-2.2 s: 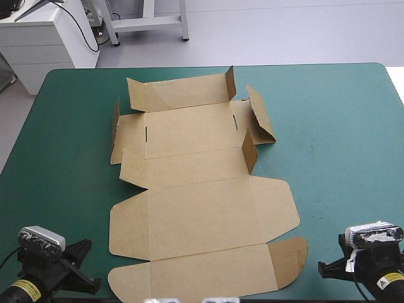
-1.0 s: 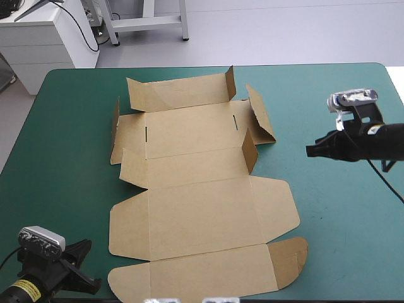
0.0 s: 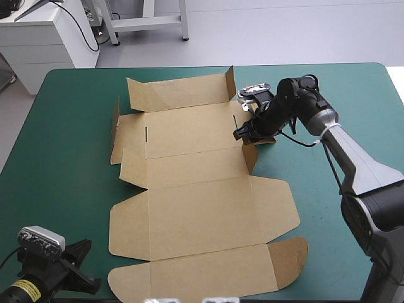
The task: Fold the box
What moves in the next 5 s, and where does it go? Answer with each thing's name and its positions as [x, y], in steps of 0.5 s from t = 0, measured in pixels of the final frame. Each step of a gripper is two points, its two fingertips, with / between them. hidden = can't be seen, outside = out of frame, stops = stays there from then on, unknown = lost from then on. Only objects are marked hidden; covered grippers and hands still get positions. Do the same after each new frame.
brown cardboard box: [201, 186] [201, 186] [205, 189] [211, 192] [207, 202] [195, 213] stops
left gripper: [87, 242]/[90, 245] [87, 242]/[90, 245] [87, 242]/[90, 245] [87, 242]/[90, 245] [87, 242]/[90, 245] [87, 242]/[90, 245] [87, 242]/[90, 245] [87, 242]/[90, 244] [83, 224]/[86, 227] [79, 207]/[82, 210] [75, 188]/[78, 192]
right gripper: [246, 143]/[259, 140] [243, 151]/[260, 146] [249, 150]/[254, 148] [245, 146]/[249, 144] [229, 147]/[232, 144] [205, 154]/[206, 149] [194, 154]/[195, 150] [195, 155]/[195, 145] [246, 161]/[249, 153] [297, 166]/[303, 162] [340, 176]/[347, 173]

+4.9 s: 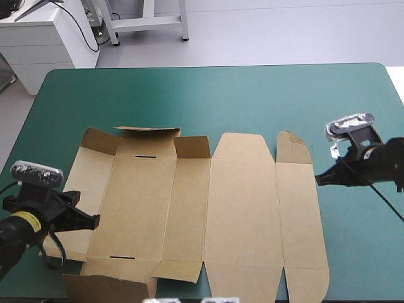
left gripper: [76, 193]/[79, 196] [70, 175]/[73, 179] [52, 181]/[55, 185] [47, 182]/[51, 185] [52, 189]/[58, 191] [62, 200]/[71, 200] [72, 202]/[80, 202] [78, 205]/[85, 205] [84, 208]/[88, 209] [90, 211]/[92, 213] [91, 209]/[93, 211]
right gripper: [336, 170]/[344, 168] [351, 191]/[357, 189] [348, 188]/[353, 186] [345, 184]/[349, 183] [345, 184]/[349, 183] stops

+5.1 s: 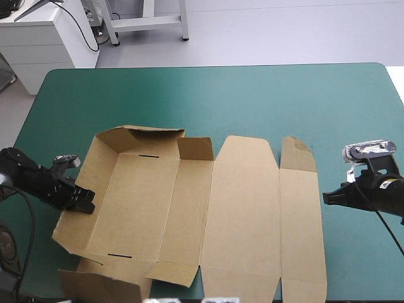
brown cardboard box: [194, 213] [208, 204] [216, 196] [217, 190] [220, 185] [223, 188] [223, 191] stops
left gripper: [91, 208]/[93, 210] [142, 146]/[144, 148] [176, 106]/[177, 110] [183, 105]/[184, 108] [191, 106]/[192, 109] [199, 110]/[199, 113] [199, 119]/[199, 122] stops
right gripper: [342, 185]/[346, 183] [338, 185]/[342, 183] [334, 185]/[338, 183] [330, 184]/[334, 182] [326, 183]/[331, 181] [325, 181]/[330, 179] [324, 168]/[329, 166] [323, 132]/[326, 130] [312, 123]/[316, 122] [302, 115]/[306, 114] [295, 128]/[299, 127]

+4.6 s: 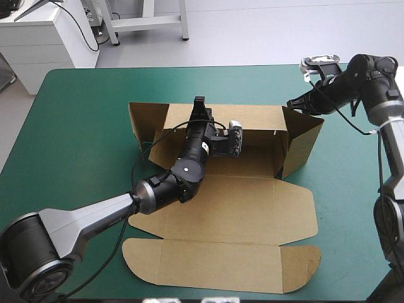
left gripper: [201, 119]/[201, 122] [201, 119]/[201, 122] [201, 119]/[201, 122] [201, 119]/[201, 122] [201, 119]/[201, 122] [202, 119]/[202, 122] [203, 119]/[203, 122] [203, 119]/[203, 122] [200, 118]/[200, 122] [205, 111]/[202, 129] [224, 114]/[218, 143]
right gripper: [299, 112]/[303, 112] [294, 133]/[297, 132] [290, 148]/[294, 146] [280, 160]/[283, 158] [270, 158]/[272, 155] [268, 151]/[270, 148] [272, 146]/[273, 142] [274, 142]/[279, 137] [271, 136]/[280, 129] [269, 134]/[275, 129] [267, 135]/[273, 130]

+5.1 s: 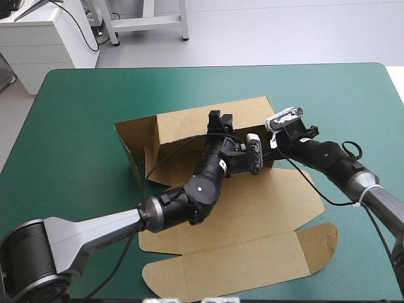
brown cardboard box: [218, 194] [223, 198] [227, 203] [230, 204] [227, 199] [225, 195] [223, 193] [223, 193] [223, 193] [231, 197] [244, 165]
left gripper: [228, 116]/[222, 146] [167, 110]/[164, 130] [107, 104]/[107, 113] [67, 104]/[69, 107] [63, 115]/[66, 118] [60, 126]/[62, 129] [58, 132]/[61, 134] [58, 133]/[61, 135] [58, 133]/[61, 136] [59, 133]/[61, 136] [84, 129]/[86, 132]
right gripper: [267, 135]/[273, 130] [272, 138]/[278, 134] [278, 141]/[283, 138] [279, 140]/[285, 137] [273, 131]/[281, 128] [268, 122]/[277, 119] [266, 108]/[282, 105] [265, 132]/[282, 128] [266, 143]/[273, 141] [266, 140]/[272, 139] [290, 113]/[297, 111]

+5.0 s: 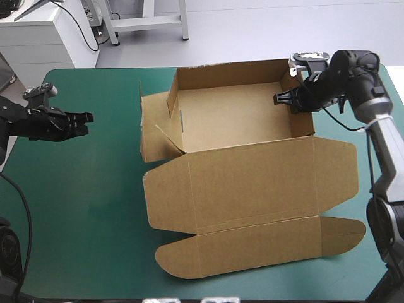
brown cardboard box: [244, 163] [239, 151] [231, 143] [225, 146] [216, 151] [214, 155] [211, 161] [209, 160] [211, 168] [213, 176] [214, 198]
left gripper: [85, 129]/[88, 131] [130, 102]/[131, 105] [134, 101]/[136, 104] [139, 109]/[141, 112] [141, 109]/[142, 112] [153, 116]/[153, 119] [155, 117]/[156, 120] [135, 120]/[145, 119] [140, 122]/[148, 121] [145, 124]/[151, 124] [157, 142]/[162, 142]
right gripper: [292, 112]/[298, 110] [295, 97]/[301, 95] [288, 89]/[294, 88] [275, 90]/[281, 88] [265, 95]/[271, 93] [258, 96]/[264, 94] [255, 100]/[261, 98] [254, 100]/[260, 98] [258, 109]/[264, 108] [263, 118]/[269, 117] [264, 144]/[270, 143]

